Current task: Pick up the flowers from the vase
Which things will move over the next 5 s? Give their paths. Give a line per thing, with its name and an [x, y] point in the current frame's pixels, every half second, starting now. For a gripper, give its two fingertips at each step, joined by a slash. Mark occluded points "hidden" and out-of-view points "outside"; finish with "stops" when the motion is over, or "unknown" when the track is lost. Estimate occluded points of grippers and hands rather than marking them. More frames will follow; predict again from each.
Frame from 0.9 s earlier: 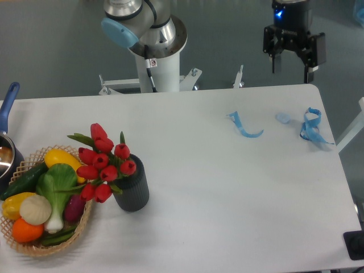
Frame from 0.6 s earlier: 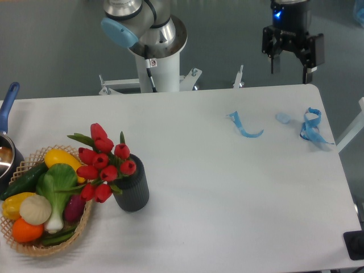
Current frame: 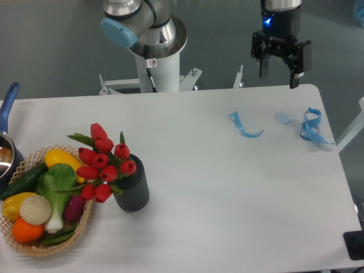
gripper: [291, 86]/[263, 76] [264, 102]/[234, 91] [242, 112]/[211, 100] [227, 120]/[197, 105] [196, 130]/[169, 112] [161, 150]/[138, 127] [148, 169]/[125, 143] [135, 179]/[115, 152] [123, 184]/[106, 157] [119, 178]/[113, 169] [114, 167]/[108, 160]

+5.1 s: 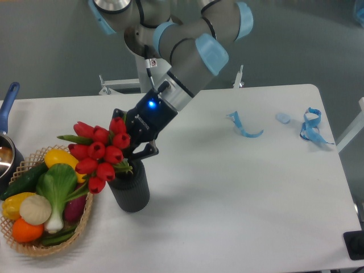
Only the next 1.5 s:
red tulip bouquet: [100, 156] [97, 121] [165, 104] [203, 94]
gripper: [111, 163]/[105, 156] [105, 140]/[98, 132] [157, 118]/[147, 111] [232, 127]/[222, 122]

